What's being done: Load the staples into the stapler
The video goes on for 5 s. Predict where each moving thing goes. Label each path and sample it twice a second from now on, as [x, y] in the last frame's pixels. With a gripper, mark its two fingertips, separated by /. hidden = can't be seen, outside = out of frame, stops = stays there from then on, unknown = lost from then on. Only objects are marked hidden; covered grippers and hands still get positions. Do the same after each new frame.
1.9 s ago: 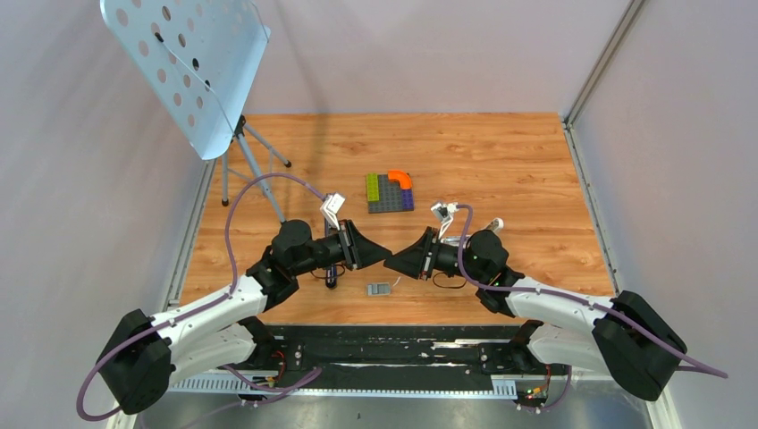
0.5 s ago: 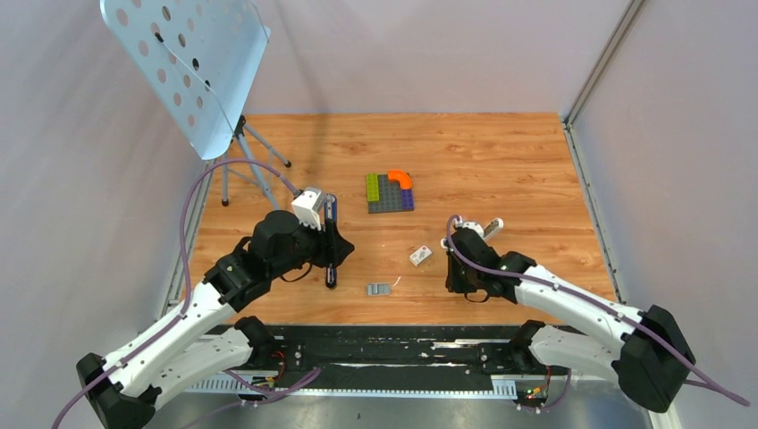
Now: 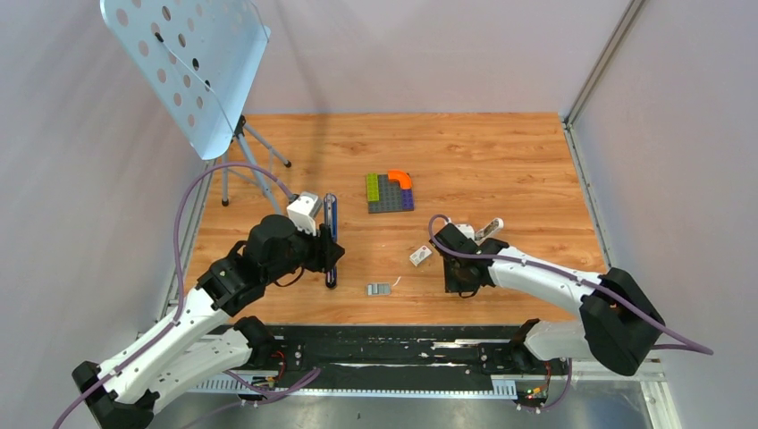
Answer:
staple strip: hidden [450, 290] [450, 290] [450, 290] hidden hidden hidden [435, 232] [435, 232] [435, 232] hidden
robot's right gripper: [450, 288]/[455, 288] [445, 284]/[453, 283] [446, 284]/[454, 283] [447, 286]/[454, 286] [448, 286]/[452, 285] [448, 273]/[452, 273] [450, 215]/[453, 213] [453, 212]/[457, 207] [443, 213]/[451, 209] [430, 223]/[440, 220] [431, 231]/[439, 228]

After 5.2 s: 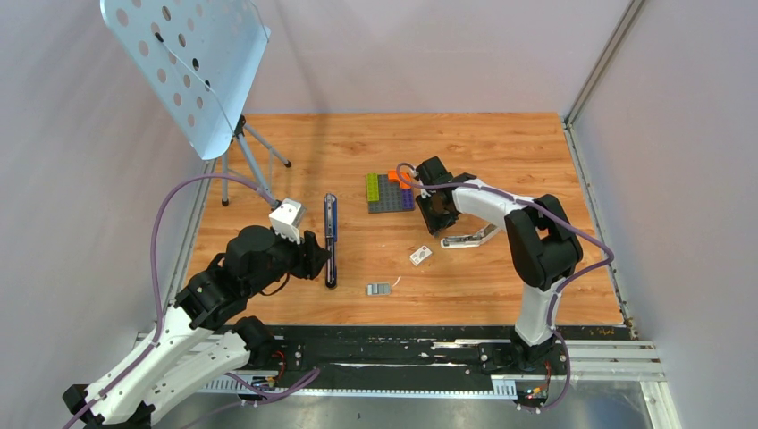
robot's right gripper: [432, 232]/[438, 230] [433, 232]/[436, 231] [430, 228]/[432, 226] [449, 227]/[450, 225] [457, 232]/[457, 230] [457, 237]/[457, 234] [454, 236]/[454, 233] [452, 239]/[451, 236] stops

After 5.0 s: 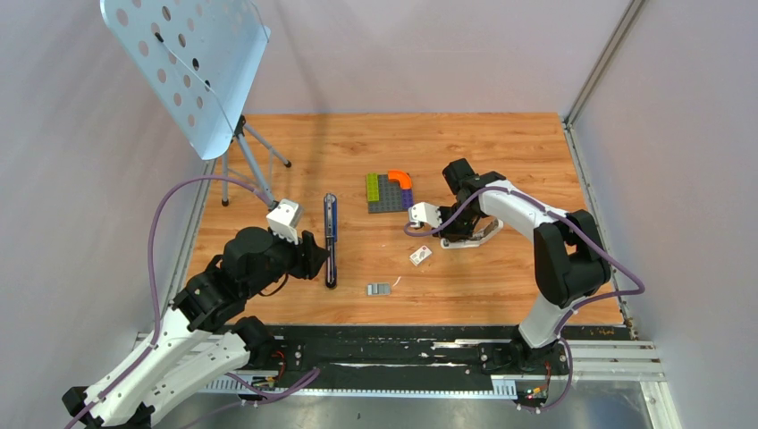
robot's left gripper: [313, 244]/[329, 250] [313, 243]/[329, 250] [317, 243]/[333, 250] [366, 232]/[380, 240] [417, 228]/[428, 233] [441, 228]/[450, 232] [443, 236]/[449, 239] [446, 238]/[449, 239] stops
robot's right gripper: [451, 241]/[450, 238] [451, 242]/[450, 237] [444, 209]/[446, 204] [458, 197]/[484, 189] [497, 206]/[514, 209] [495, 217]/[506, 220] [494, 219]/[500, 221] [491, 221]/[496, 222] [474, 223]/[482, 225] [462, 224]/[469, 225] [455, 222]/[461, 223]

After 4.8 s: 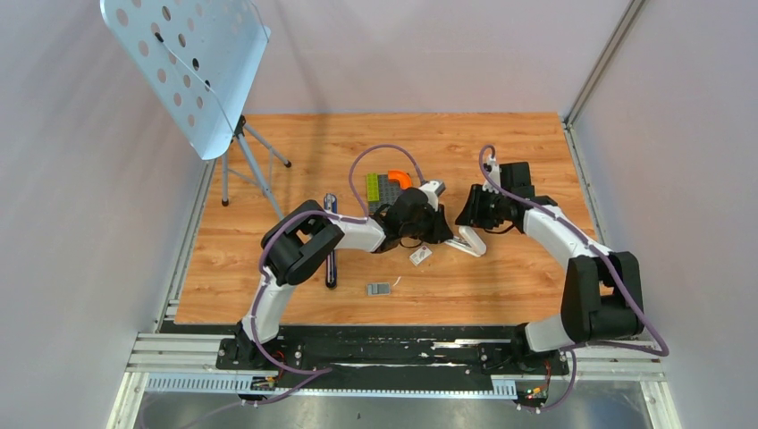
robot's left gripper: [450, 235]/[453, 236] [449, 232]/[452, 232] [442, 234]/[447, 234] [435, 225]/[442, 225] [439, 225]/[447, 226] [442, 232]/[447, 233] [437, 223]/[446, 226] [393, 229]/[404, 233] [357, 268]/[367, 272] [359, 281]/[366, 283] [363, 286]/[368, 287]
robot's right gripper: [458, 222]/[464, 223] [453, 222]/[459, 224] [456, 223]/[463, 224] [461, 217]/[469, 217] [458, 228]/[464, 229] [456, 234]/[462, 234] [456, 231]/[464, 232] [437, 237]/[447, 235] [399, 266]/[407, 264] [380, 277]/[386, 276] [376, 285]/[382, 284]

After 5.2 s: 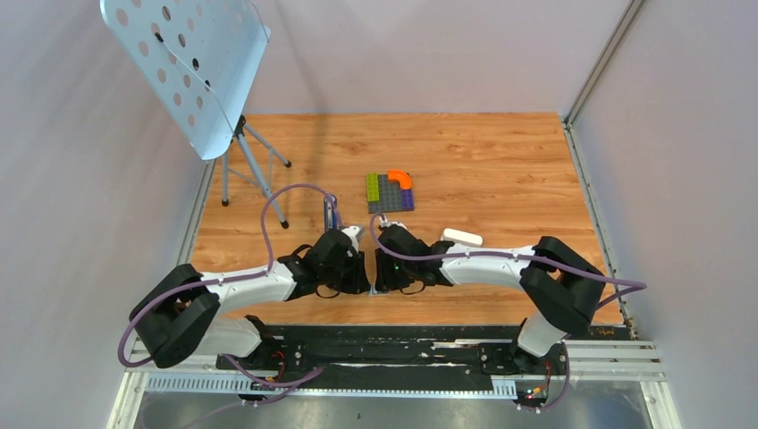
staple strip: hidden hidden hidden hidden hidden hidden hidden hidden [378, 276] [377, 263] [376, 250]
robot's left gripper: [365, 286]/[370, 287] [368, 286]/[371, 286] [369, 285]/[371, 286] [369, 286]/[371, 286] [366, 281]/[371, 282] [355, 271]/[360, 271] [352, 269]/[357, 269] [350, 267]/[356, 268] [352, 265]/[366, 269] [371, 258]/[380, 266] [377, 252]/[380, 259]
robot's right gripper: [376, 287]/[382, 286] [373, 287]/[378, 286] [372, 286]/[376, 286] [369, 276]/[372, 275] [377, 279]/[380, 278] [377, 285]/[379, 284] [378, 286]/[379, 285] [378, 286]/[378, 286] [379, 264]/[379, 264] [377, 247]/[377, 247] [377, 244]/[377, 244]

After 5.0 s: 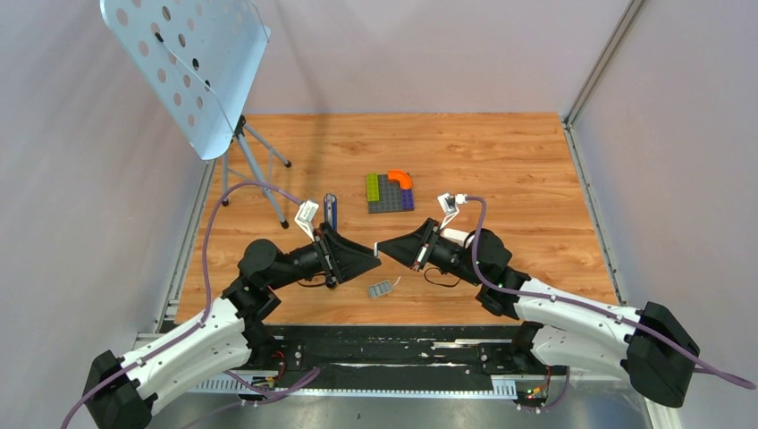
robot's left gripper: [377, 252]/[380, 259] [380, 254]/[381, 256] [380, 254]/[380, 255] [379, 256]/[379, 256] [371, 251]/[373, 252] [357, 263]/[360, 264] [354, 267]/[359, 269] [356, 263]/[363, 266] [358, 262]/[361, 264] [353, 256]/[356, 257] [324, 213]/[328, 213]
robot's right gripper: [377, 244]/[377, 244] [375, 246]/[375, 246] [375, 245]/[375, 245] [374, 247]/[374, 247] [392, 245]/[395, 245] [424, 247]/[432, 248] [438, 247]/[447, 248] [439, 248]/[449, 248] [438, 248]/[450, 249] [431, 250]/[455, 252] [431, 253]/[456, 254]

